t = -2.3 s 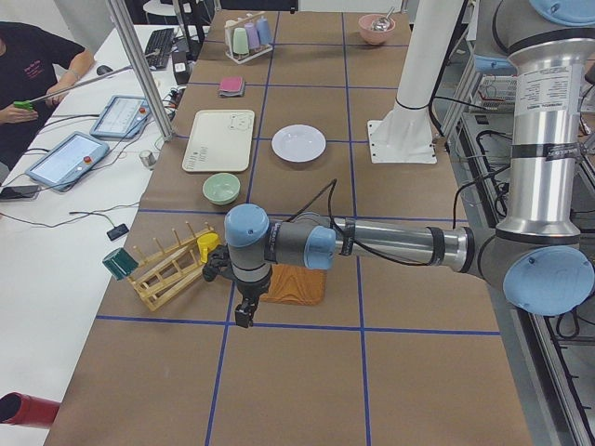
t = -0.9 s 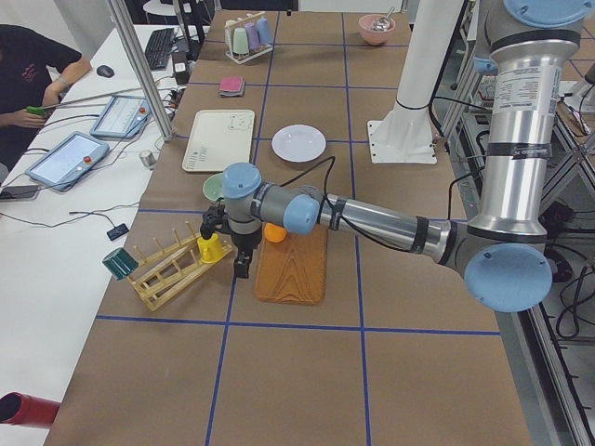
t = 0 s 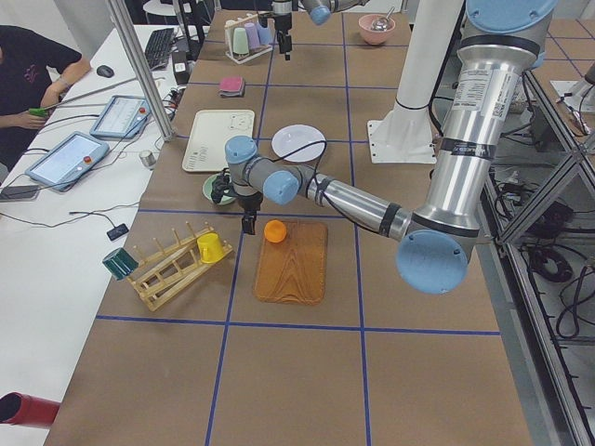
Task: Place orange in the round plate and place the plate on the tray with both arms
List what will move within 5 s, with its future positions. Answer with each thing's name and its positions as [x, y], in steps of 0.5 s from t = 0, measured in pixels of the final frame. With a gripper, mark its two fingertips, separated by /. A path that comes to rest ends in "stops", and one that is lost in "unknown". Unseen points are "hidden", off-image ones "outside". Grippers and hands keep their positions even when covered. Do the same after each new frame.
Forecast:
orange: [275, 231] [275, 231] [275, 231] [275, 231] [276, 230] [279, 217] [288, 183] [297, 149] [298, 135] stops
robot's left gripper: [253, 234]/[258, 212] [255, 239]/[260, 217] [261, 238]/[264, 216] [270, 244]/[273, 222] [278, 241]/[279, 222] [280, 227]/[281, 209] [286, 172]/[284, 158] [300, 146]/[298, 133] [305, 143]/[304, 130] [303, 141]/[302, 125] [290, 162]/[293, 145]
robot's right gripper: [290, 63]/[284, 57] [291, 82]/[286, 78] [292, 85]/[288, 82] [292, 84]/[288, 81] [292, 84]/[288, 81] [293, 85]/[288, 82] [294, 87]/[290, 84] [294, 91]/[292, 90] [294, 95]/[293, 95] [298, 100]/[296, 100] [304, 109]/[302, 110]

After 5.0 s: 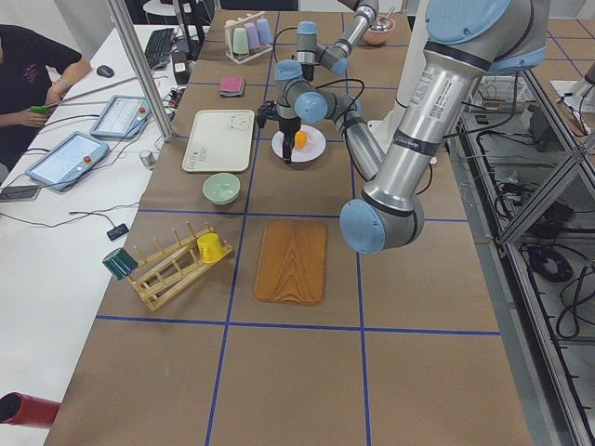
white round plate: [298, 143] [298, 143] [298, 143] [298, 143] [298, 143] [298, 146] [298, 149] [291, 145] [281, 137] [271, 130] [258, 126]
robot's left gripper: [288, 164]/[292, 148] [269, 187]/[277, 171] [267, 193]/[275, 176] [267, 194]/[275, 177] [267, 194]/[275, 177] [266, 194]/[274, 177] [265, 194]/[273, 177] [264, 194]/[272, 177] [263, 194]/[271, 178] [253, 199]/[262, 182] [241, 206]/[253, 189]
robot's right gripper: [304, 109]/[302, 110] [300, 111]/[299, 114] [304, 119]/[303, 122] [306, 122]/[306, 124] [305, 125]/[305, 127] [304, 126]/[304, 128] [304, 127]/[304, 127] [304, 124]/[304, 124] [303, 118]/[303, 119] [291, 107]/[291, 107] [264, 95]/[264, 96]

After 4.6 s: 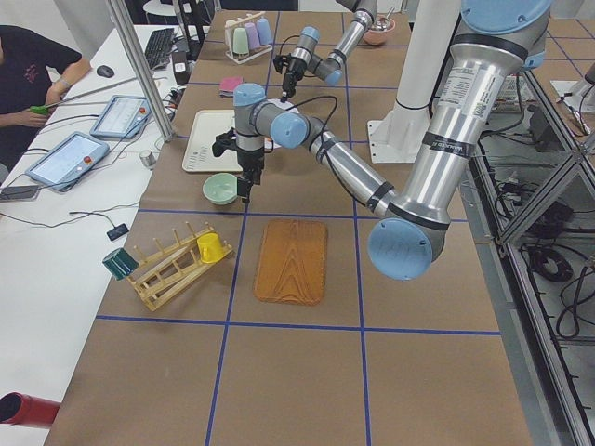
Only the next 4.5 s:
white round plate: [269, 128] [254, 126] [240, 123] [231, 123] [231, 128] [231, 132] stops
robot's left gripper: [248, 201]/[258, 185] [240, 207]/[252, 190] [238, 209]/[250, 192] [238, 209]/[250, 192] [238, 209]/[250, 192] [238, 208]/[250, 191] [237, 208]/[249, 191] [238, 210]/[250, 192] [244, 243]/[258, 221] [257, 301]/[270, 273]
robot's right gripper: [285, 104]/[286, 104] [259, 94]/[259, 95] [246, 98]/[247, 98] [244, 110]/[245, 111] [244, 114]/[245, 115] [238, 107]/[247, 112] [253, 100]/[261, 101] [268, 80]/[273, 74] [272, 51]/[274, 43] [287, 34]/[285, 25]

